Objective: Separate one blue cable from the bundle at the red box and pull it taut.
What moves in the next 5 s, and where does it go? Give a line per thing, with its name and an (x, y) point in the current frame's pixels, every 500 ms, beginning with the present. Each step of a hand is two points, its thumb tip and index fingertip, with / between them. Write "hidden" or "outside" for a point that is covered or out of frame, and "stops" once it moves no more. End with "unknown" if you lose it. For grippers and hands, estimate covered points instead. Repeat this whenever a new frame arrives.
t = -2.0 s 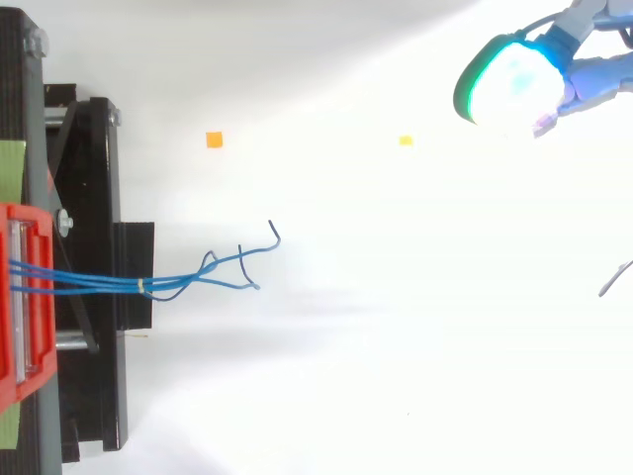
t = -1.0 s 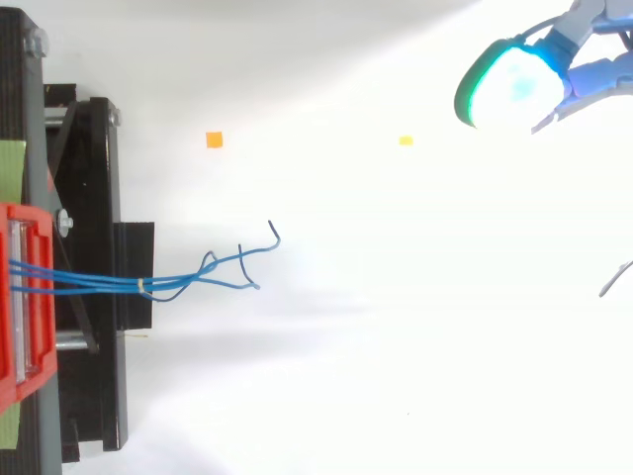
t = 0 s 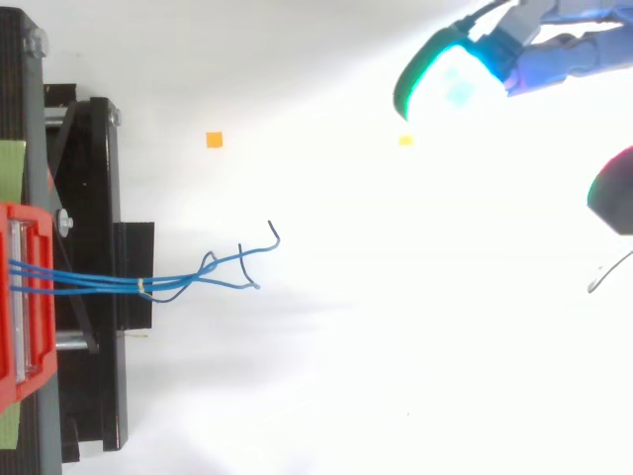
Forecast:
robot hand: (586, 185)/(429, 137) (433, 188)/(330, 142) (317, 196)/(246, 152) (266, 235)/(198, 188) (215, 265)/(157, 215) (208, 279)/(151, 227) (194, 302)/(142, 253) (181, 325)/(132, 278) (168, 342)/(123, 298) (159, 342)/(123, 310) (158, 334)/(125, 308)

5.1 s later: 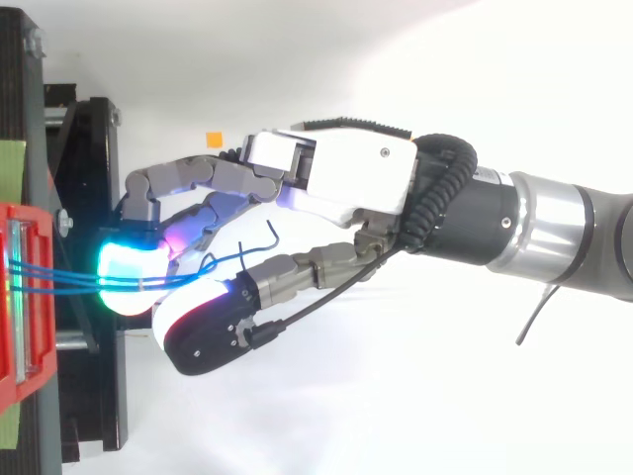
blue cable bundle: (151, 280) (151, 280) (152, 280) (153, 279) (154, 281) (155, 287) (156, 292) stops
robot hand: (158, 332)/(126, 307) (156, 331)/(125, 307) (154, 331)/(125, 309) (154, 332)/(125, 314) (152, 332)/(123, 317) (148, 330)/(121, 317) (144, 328)/(119, 318) (142, 327)/(120, 318) (144, 327)/(125, 319) (146, 325)/(134, 320) (148, 324)/(142, 323)

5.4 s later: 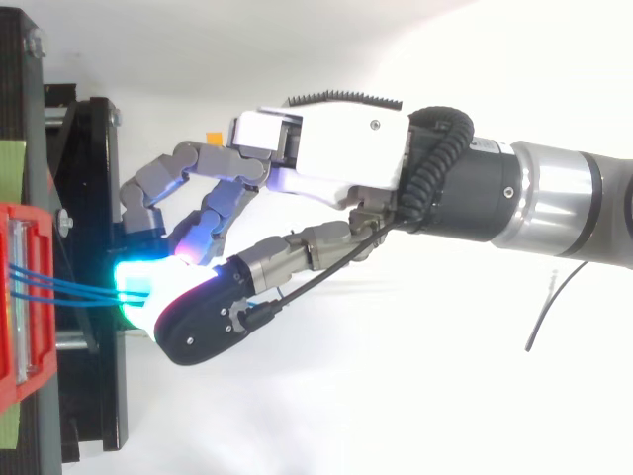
robot hand: (149, 323)/(147, 325) (152, 335)/(150, 324) (158, 341)/(153, 321) (165, 347)/(155, 318) (165, 345)/(155, 316) (160, 335)/(151, 315) (155, 325)/(148, 314) (153, 324)/(143, 315) (141, 305)/(142, 316) (144, 306)/(132, 314) (152, 325)/(127, 315)

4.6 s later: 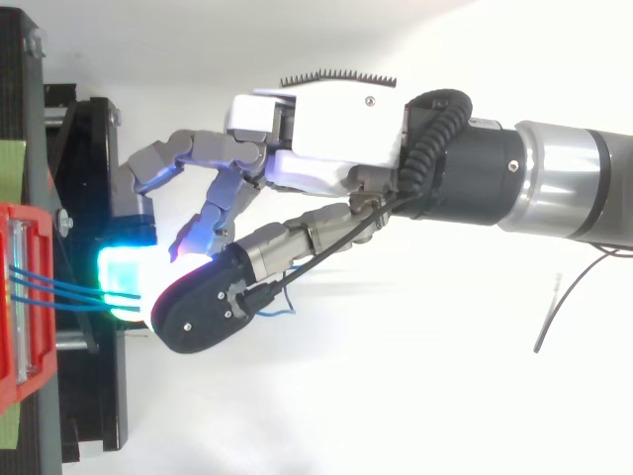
blue cable bundle: (160, 301) (160, 300) (160, 298) (162, 291) (162, 293) (162, 294) (163, 291) (164, 288) (164, 284) (166, 278) (167, 272)
robot hand: (145, 309)/(129, 313) (154, 332)/(127, 316) (162, 336)/(135, 322) (159, 325)/(133, 320) (157, 335)/(133, 333) (154, 337)/(133, 339) (158, 334)/(134, 335) (154, 324)/(144, 332) (151, 314)/(153, 329) (154, 315)/(161, 322) (156, 316)/(168, 315)

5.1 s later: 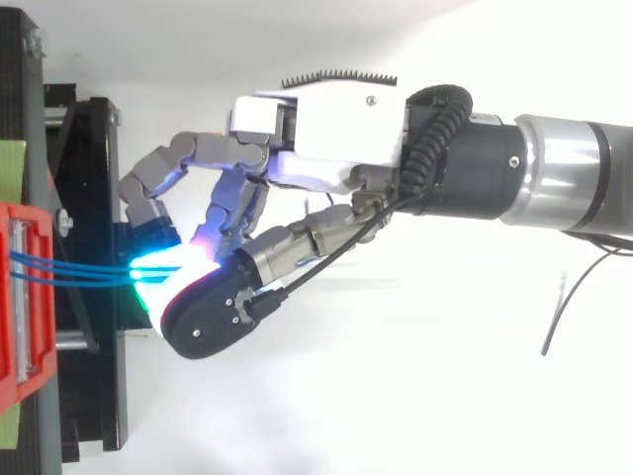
blue cable bundle: (167, 271) (168, 271) (168, 272) (168, 274) (168, 278) (168, 282) stops
robot hand: (156, 316)/(169, 314) (151, 294)/(167, 317) (150, 292)/(164, 319) (150, 298)/(162, 319) (146, 309)/(157, 320) (148, 323)/(152, 324) (164, 350)/(156, 326) (166, 339)/(157, 326) (152, 320)/(159, 320) (162, 340)/(164, 318) (188, 377)/(168, 323)

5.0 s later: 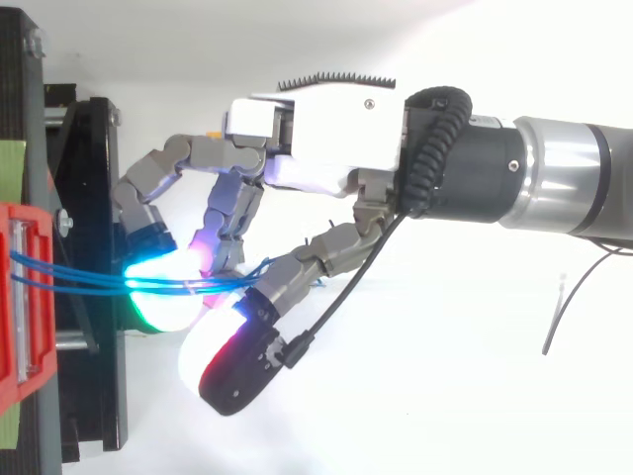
blue cable bundle: (169, 283) (170, 282) (171, 280) (172, 284) (171, 287) (171, 287) (171, 288) (171, 292) stops
robot hand: (188, 377)/(168, 323) (146, 310)/(158, 322) (147, 318)/(166, 315) (156, 334)/(168, 315) (164, 341)/(162, 317) (155, 331)/(156, 317) (146, 323)/(157, 315) (156, 339)/(163, 315) (167, 354)/(162, 317) (167, 355)/(157, 317) (166, 355)/(151, 317)

